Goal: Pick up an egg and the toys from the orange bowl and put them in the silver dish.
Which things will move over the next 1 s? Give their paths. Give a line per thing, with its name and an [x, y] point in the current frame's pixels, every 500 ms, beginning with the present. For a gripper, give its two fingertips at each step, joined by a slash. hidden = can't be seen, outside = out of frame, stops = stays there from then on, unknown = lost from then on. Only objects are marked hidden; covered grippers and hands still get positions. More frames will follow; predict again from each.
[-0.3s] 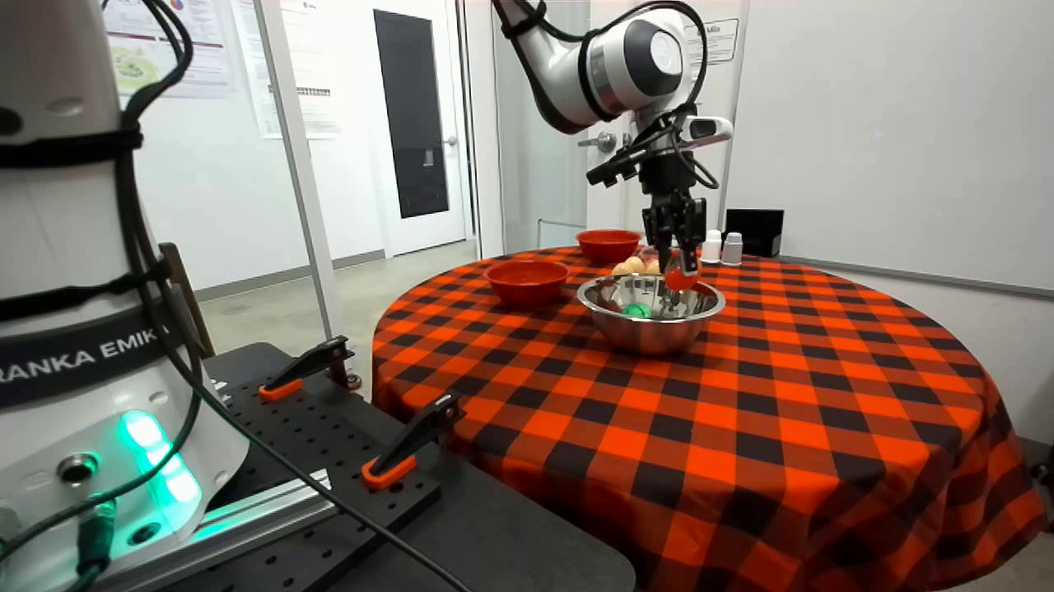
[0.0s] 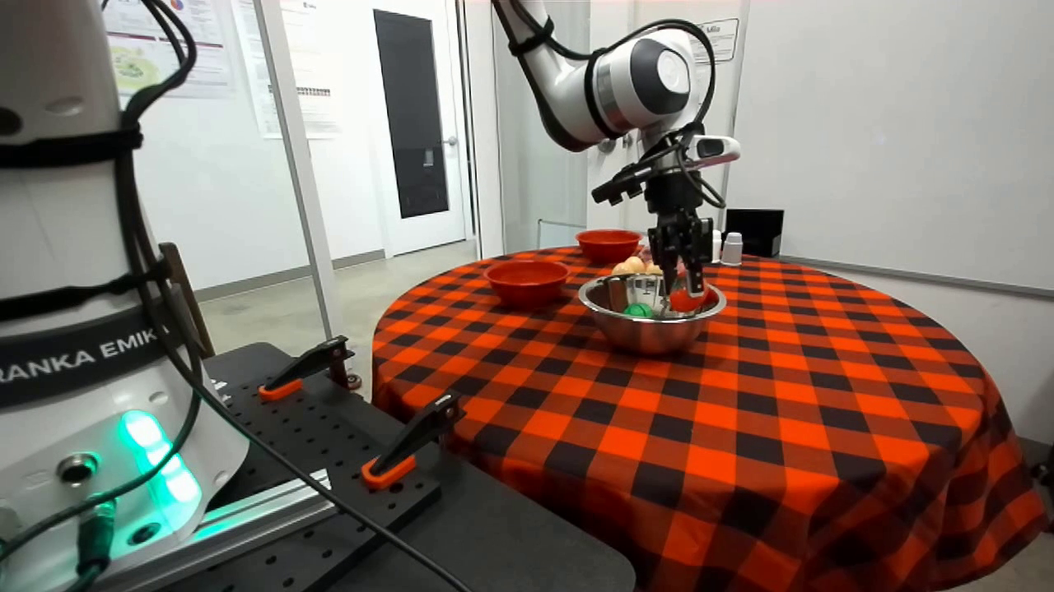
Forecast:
red-orange toy: [687, 301] [668, 316] [665, 319]
gripper: [696, 297]/[674, 295] [693, 285]/[660, 282] [667, 199]/[620, 199]

